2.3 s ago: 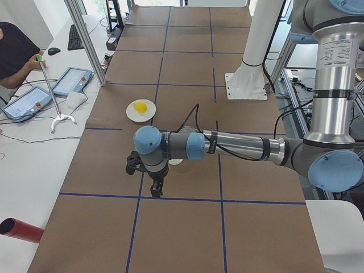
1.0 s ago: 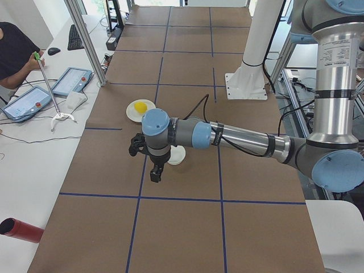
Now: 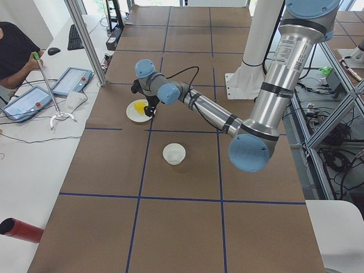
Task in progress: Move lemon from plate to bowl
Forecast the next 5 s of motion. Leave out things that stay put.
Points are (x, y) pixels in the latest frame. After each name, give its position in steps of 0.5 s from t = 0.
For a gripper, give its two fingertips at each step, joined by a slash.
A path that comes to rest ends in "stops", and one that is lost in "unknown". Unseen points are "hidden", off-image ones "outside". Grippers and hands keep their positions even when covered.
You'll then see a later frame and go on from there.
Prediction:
yellow lemon: (140, 107) (140, 107) (140, 107) (140, 107) (140, 107) (139, 106) (138, 105) (150, 120) (166, 140) (168, 145) (171, 150)
robot's left gripper: (153, 117)/(163, 105) (148, 109)/(157, 98) (144, 110)/(153, 100) (139, 108)/(148, 99) (136, 111)/(145, 103) (137, 113)/(145, 106) (135, 109)/(141, 103) (147, 128)/(152, 120) (165, 147)/(168, 138) (169, 156)/(172, 146) (170, 157)/(173, 147)

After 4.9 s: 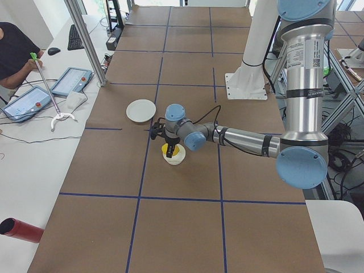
yellow lemon: (171, 150) (172, 151) (174, 152) (175, 154) (176, 154) (176, 155) hidden hidden hidden hidden (176, 155)
robot's left gripper: (170, 157)/(172, 147) (172, 157)/(174, 147) (172, 158)/(175, 148) (174, 158)/(178, 144) (174, 167)/(177, 151) (162, 187)/(166, 169) (161, 197)/(165, 176) (168, 196)/(170, 175) (166, 194)/(169, 173) (165, 193)/(168, 172) (162, 190)/(166, 170)

